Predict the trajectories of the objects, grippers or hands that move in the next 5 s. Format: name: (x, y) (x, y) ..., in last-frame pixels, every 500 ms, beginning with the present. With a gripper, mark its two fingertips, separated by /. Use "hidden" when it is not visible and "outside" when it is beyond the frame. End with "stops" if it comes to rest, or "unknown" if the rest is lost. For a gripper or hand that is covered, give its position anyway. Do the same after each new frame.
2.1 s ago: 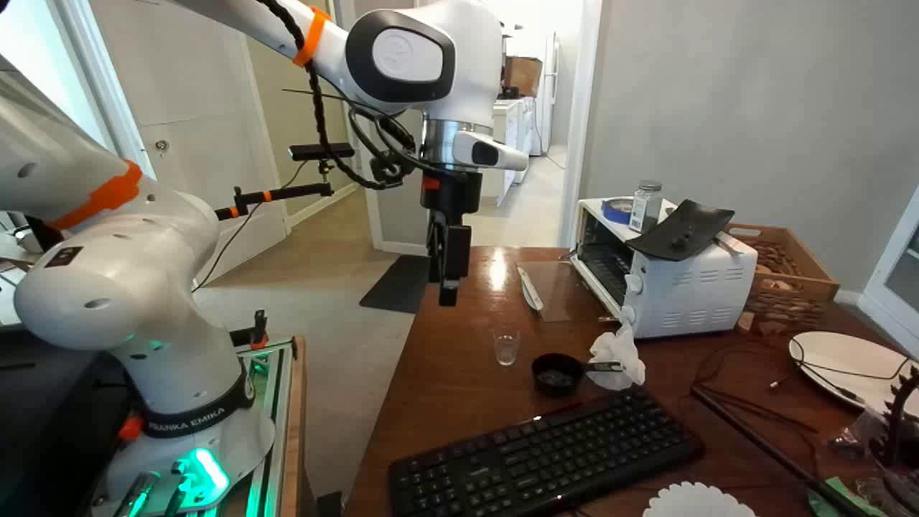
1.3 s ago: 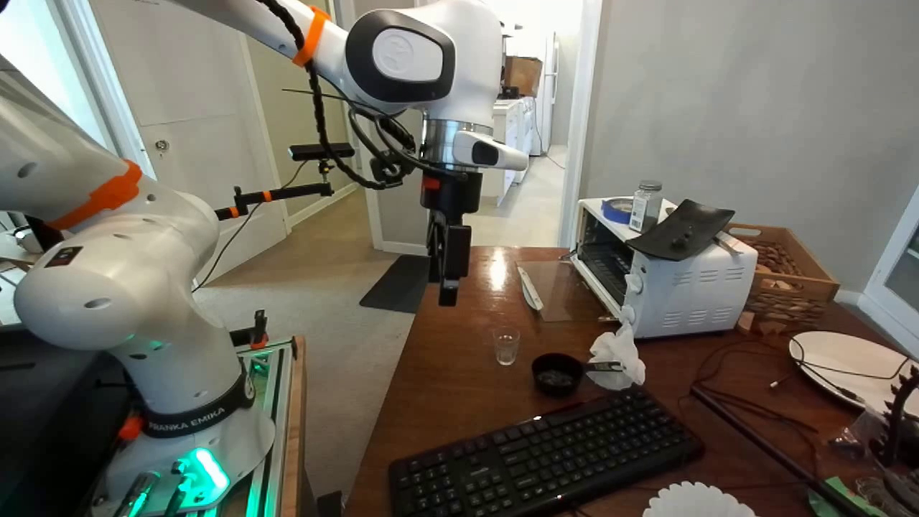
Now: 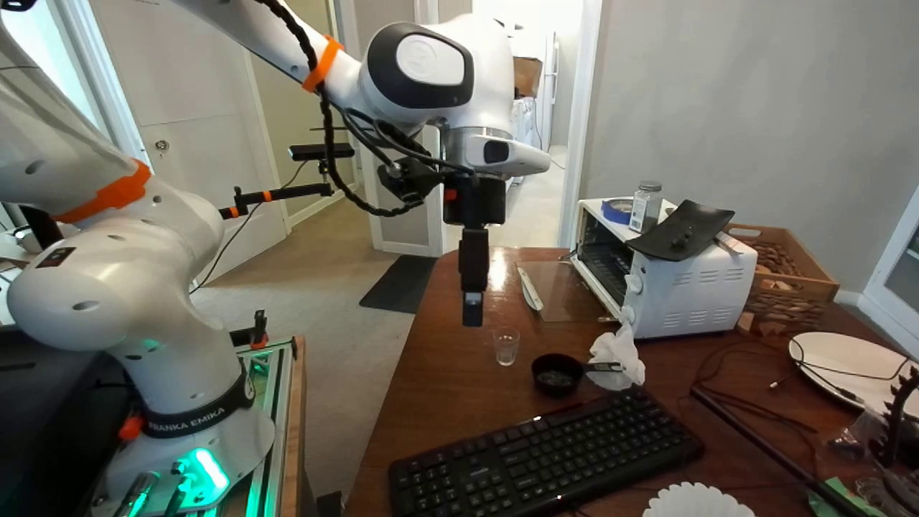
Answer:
gripper: (474, 324)/(471, 313) (529, 379)/(522, 360) (592, 442)/(565, 410) (595, 435)/(567, 404) (679, 405)/(624, 389) (706, 401)/(644, 387) (691, 459)/(629, 433) (701, 486)/(635, 456) outside/(651, 508) outside/(664, 506) outside/(669, 509)

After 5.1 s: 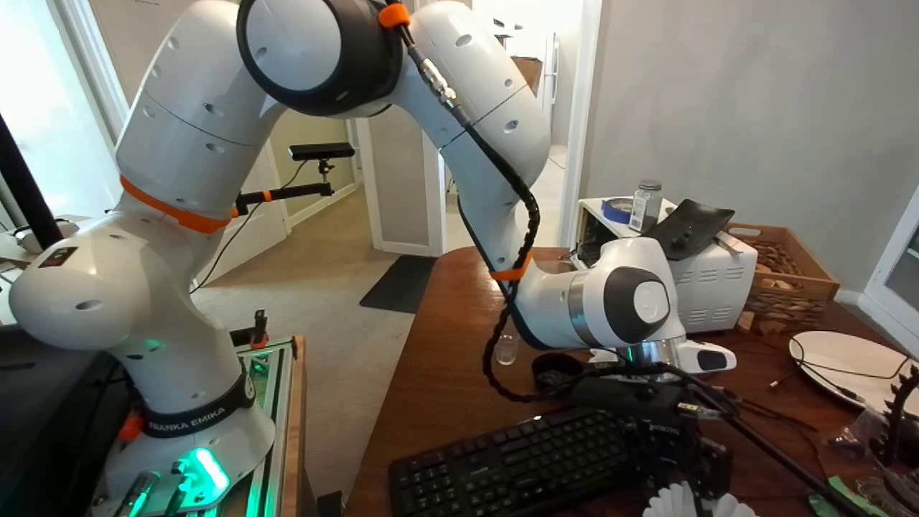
white paper coffee filter: (698, 508) (703, 510) (720, 496) (723, 481) (709, 490) (697, 499) (687, 507) (684, 512) (688, 506) (703, 503) (702, 500)
gripper: outside/(670, 510) outside (700, 498)/(699, 498) (697, 466)/(696, 466) (687, 474)/(686, 474) (669, 502)/(661, 499) outside/(650, 513) outside outside outside outside

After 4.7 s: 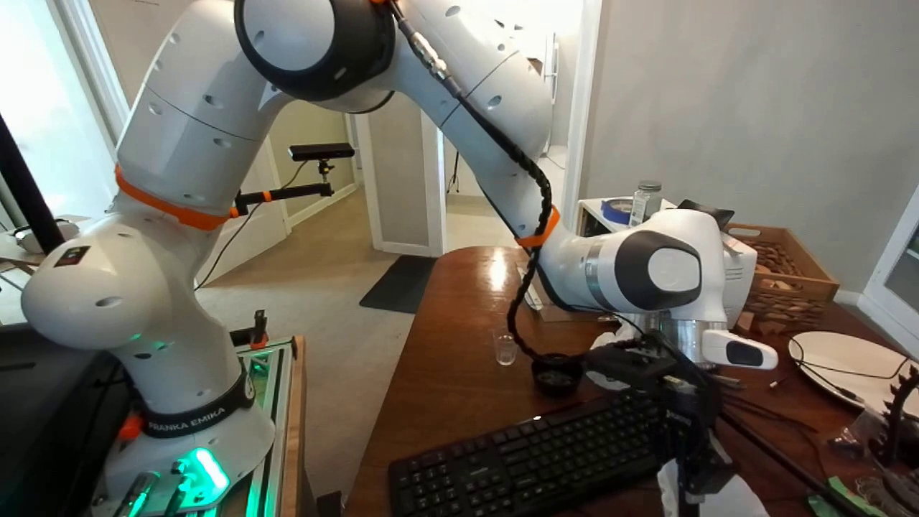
white paper coffee filter: (709, 503) (699, 499) (701, 494) (715, 488) (755, 474) (777, 395) (756, 340) (727, 307) (659, 276) (614, 247) (605, 241)
gripper: outside outside outside (686, 500)/(685, 500) (724, 478)/(723, 479) (744, 390)/(743, 390) (720, 326)/(719, 327) (707, 311)/(706, 311) (634, 276)/(633, 276) (590, 247)/(590, 247) (589, 239)/(589, 239)

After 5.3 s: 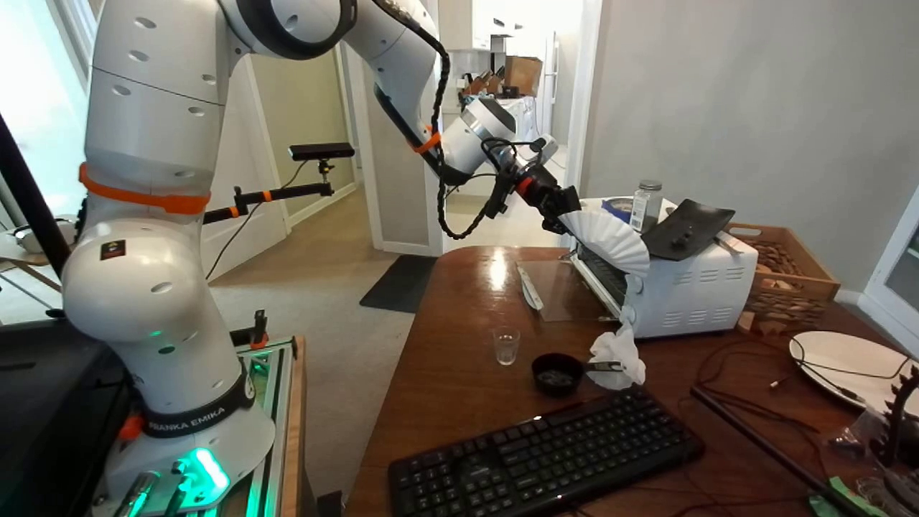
white paper coffee filter: (605, 241) (593, 232) (573, 230) (579, 233) (591, 238) (598, 241) (602, 242) (607, 244) (611, 246) stops
gripper: (589, 239)/(589, 239) (575, 234)/(575, 235) (557, 232)/(557, 232) (563, 239)/(562, 239) (580, 241)/(580, 242) (580, 242)/(580, 242) (587, 243)/(587, 244) (594, 245)/(594, 245) (601, 245)/(601, 245) stops

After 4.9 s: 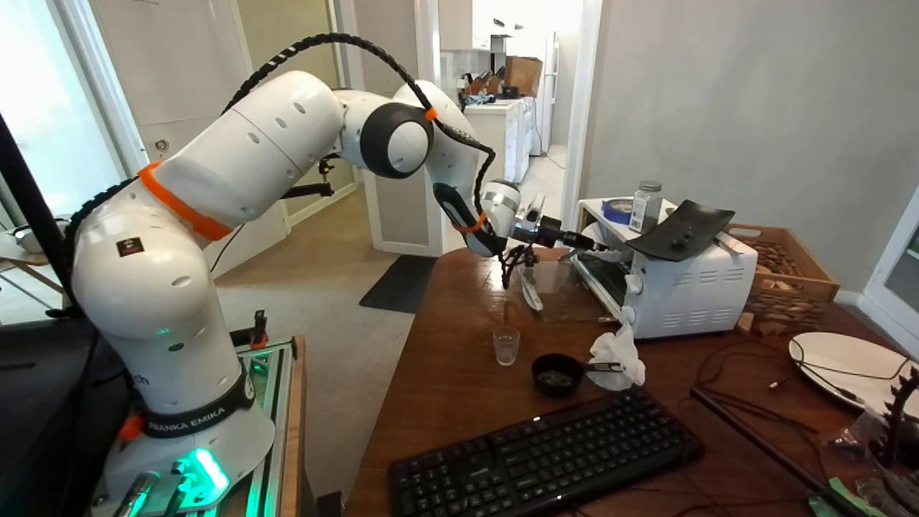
gripper: (607, 248)/(607, 248) (605, 247)/(605, 247) (607, 253)/(606, 252) (606, 252)/(606, 252) (615, 258)/(615, 258) (630, 262)/(628, 261) (618, 253)/(607, 252) (593, 247)/(584, 248) (571, 253)/(564, 252) (568, 254)/(561, 254) (553, 253)/(544, 252)

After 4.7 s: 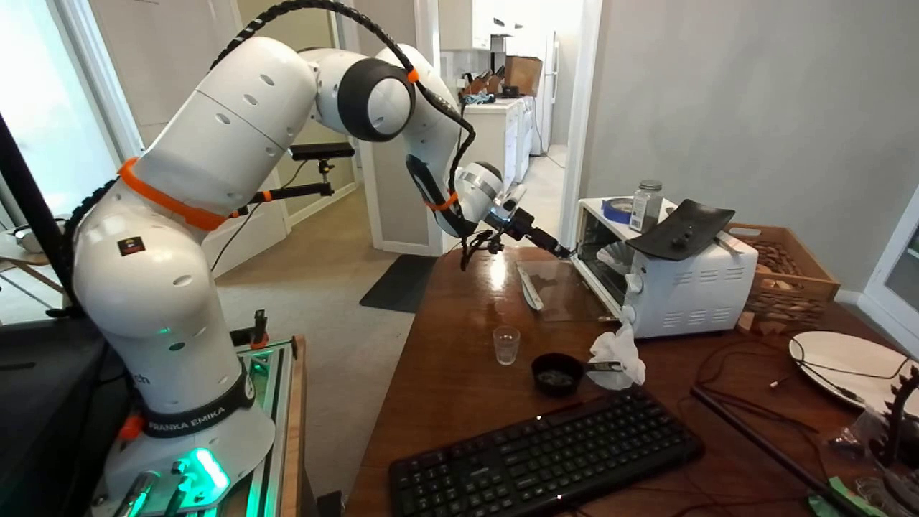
gripper: (568, 254)/(561, 253) (541, 254)/(531, 253) (522, 261)/(512, 261) (523, 266)/(517, 267) (520, 273)/(519, 278) (528, 271)/(528, 279) (530, 245)/(537, 260) (535, 206)/(549, 229) (536, 205)/(543, 225) (534, 204)/(540, 225) (535, 208)/(534, 224)

